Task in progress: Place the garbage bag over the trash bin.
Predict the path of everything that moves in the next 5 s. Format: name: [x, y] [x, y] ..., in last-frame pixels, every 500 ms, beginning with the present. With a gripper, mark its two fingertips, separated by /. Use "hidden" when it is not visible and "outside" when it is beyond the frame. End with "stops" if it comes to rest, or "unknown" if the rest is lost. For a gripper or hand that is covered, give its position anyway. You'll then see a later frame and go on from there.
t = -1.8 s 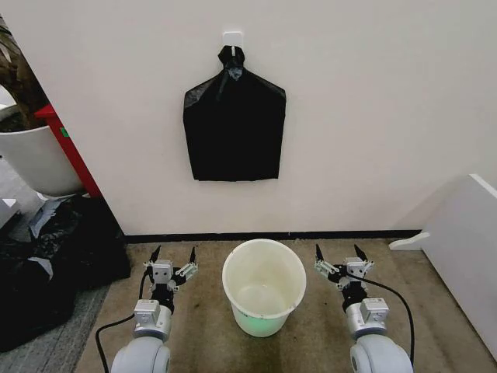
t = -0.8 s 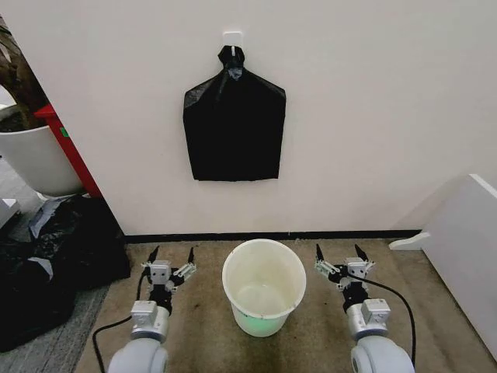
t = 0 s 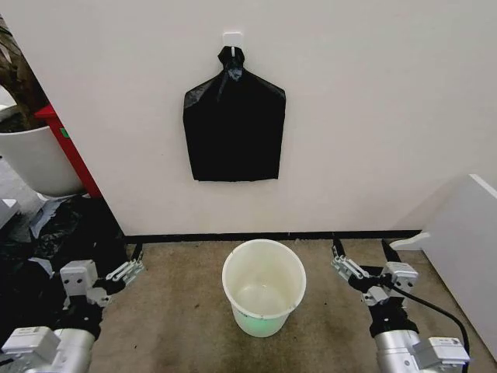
robot's left gripper: [92, 247]/[136, 244] [97, 245]/[139, 245] [91, 244]/[134, 243] [82, 255]/[126, 252] [71, 263]/[117, 258] [80, 257]/[124, 255] stops
robot's right gripper: [377, 239]/[337, 235] [367, 238]/[331, 233] [349, 212]/[322, 204] [302, 169]/[292, 149] [252, 117]/[251, 84] [234, 94]/[231, 59] [240, 82]/[238, 54] [238, 75]/[237, 50] [238, 66]/[238, 58] [238, 64]/[238, 64] [236, 100]/[236, 100]

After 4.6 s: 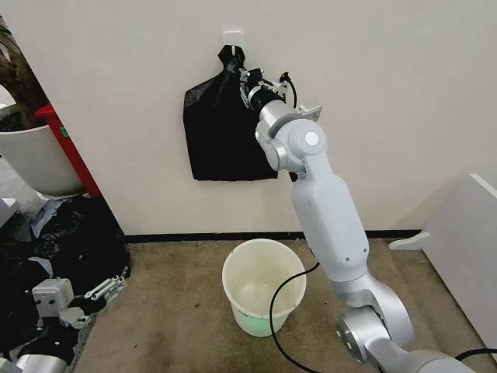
black garbage bag: [235, 125] [232, 127] [233, 132] [234, 136] stops
robot's left gripper: [80, 256]/[124, 254] [78, 256]/[123, 254] [77, 256]/[122, 254] [77, 256]/[122, 254] [77, 256]/[122, 254] [78, 256]/[123, 254] [79, 256]/[124, 254] [87, 243]/[131, 244] [98, 226]/[140, 230] [125, 182]/[163, 192] [141, 141]/[178, 157]
robot's right gripper: [237, 66]/[237, 65] [238, 108]/[238, 108] [236, 138]/[236, 138] [236, 169]/[236, 169] [239, 197]/[239, 197] [242, 214]/[242, 214] [242, 194]/[242, 193] [237, 183]/[237, 183] [230, 189]/[230, 189] [233, 185]/[233, 185] [233, 185]/[233, 185]

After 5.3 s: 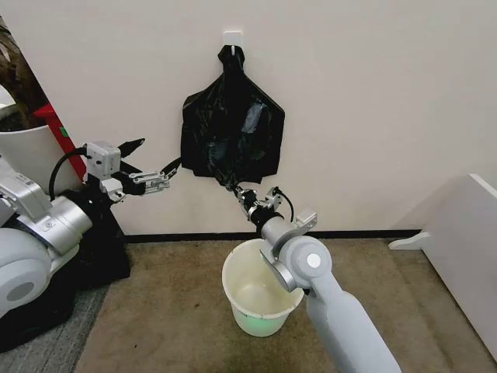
robot's left gripper: [142, 142]/[178, 158] [141, 141]/[177, 157] [148, 136]/[183, 152] [183, 124]/[216, 139] [196, 108]/[230, 130] [209, 119]/[240, 140] [213, 124]/[244, 143] [205, 124]/[235, 143] [195, 124]/[224, 141] [211, 131]/[221, 137] [216, 132]/[216, 133]
robot's right gripper: [233, 185]/[233, 185] [232, 185]/[232, 185] [232, 185]/[232, 185] [238, 186]/[238, 186] [243, 188]/[243, 188] [243, 187]/[243, 187] [247, 187]/[247, 187] [249, 187]/[249, 187] [247, 189]/[247, 189] [249, 190]/[249, 190] [250, 192]/[249, 190]

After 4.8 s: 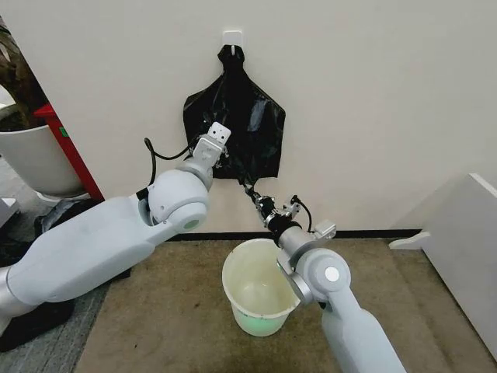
black garbage bag: [235, 136] [234, 132] [234, 128] [233, 129] [233, 129] [232, 129] [230, 137] [228, 160] [236, 175] [269, 193] [276, 236]
robot's left gripper: [218, 135]/[218, 135] [218, 121]/[218, 121] [221, 113]/[221, 113] [219, 113]/[219, 113] [215, 113]/[215, 113] [213, 113]/[213, 113] [210, 121]/[210, 121] [197, 162]/[198, 162] [209, 168]/[209, 168] [237, 186]/[237, 186] [255, 217]/[255, 217]
robot's right gripper: [250, 191]/[250, 191] [257, 199]/[250, 193] [304, 147]/[278, 138] [282, 128]/[248, 125] [278, 127]/[251, 125] [269, 125]/[259, 124] [263, 129]/[262, 129] [259, 162]/[259, 162] [262, 175]/[262, 175] [292, 193]/[292, 194] [301, 237]/[301, 237]

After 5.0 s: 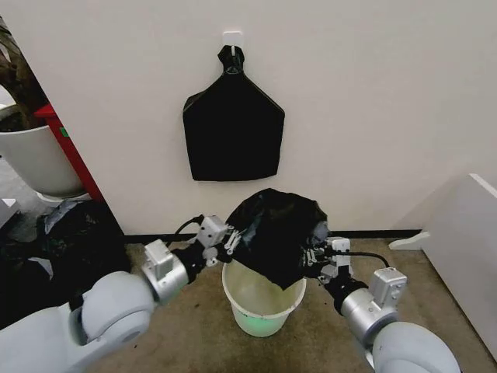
black garbage bag: [276, 236] [295, 232] [292, 246] [281, 264] [268, 282] [267, 290] [268, 294] [271, 294] [274, 301] [274, 299] [271, 294]
robot's left gripper: [255, 217]/[255, 217] [288, 221]/[288, 221] [291, 244]/[291, 245] [244, 255]/[244, 255] [235, 303]/[236, 303] [231, 304]/[231, 304] [231, 305]/[231, 305] [228, 307]/[229, 307] [227, 314]/[227, 314] [229, 308]/[229, 308] [227, 300]/[227, 300]
robot's right gripper: [301, 237]/[301, 237] [333, 227]/[333, 227] [339, 220]/[339, 220] [311, 247]/[311, 247] [304, 277]/[304, 277] [307, 278]/[307, 278] [314, 283]/[314, 283] [322, 288]/[322, 288] [322, 295]/[322, 295] [317, 284]/[317, 284] [311, 277]/[311, 277]

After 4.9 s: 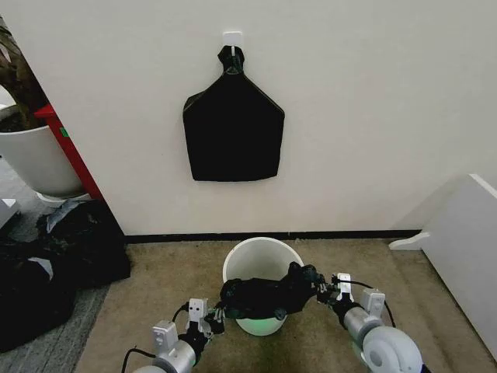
black garbage bag: [272, 294] [270, 294] [269, 294] [270, 293] [271, 294] [271, 295] [272, 296] [271, 297] [269, 300] stops
robot's left gripper: [228, 300]/[228, 300] [227, 296]/[227, 296] [230, 300]/[230, 300] [229, 298]/[229, 298] [235, 297]/[235, 297] [226, 306]/[234, 306] [210, 309]/[234, 312] [204, 303]/[230, 313] [206, 308]/[227, 327] [212, 312]/[228, 340] [216, 324]/[226, 360]
robot's right gripper: [313, 277]/[313, 277] [306, 279]/[306, 279] [302, 286]/[302, 286] [306, 280]/[306, 280] [303, 288]/[303, 288] [313, 290]/[302, 292] [327, 287]/[304, 293] [327, 284]/[304, 293] [331, 283]/[308, 290] [334, 282]/[311, 286] [335, 280]/[312, 284]

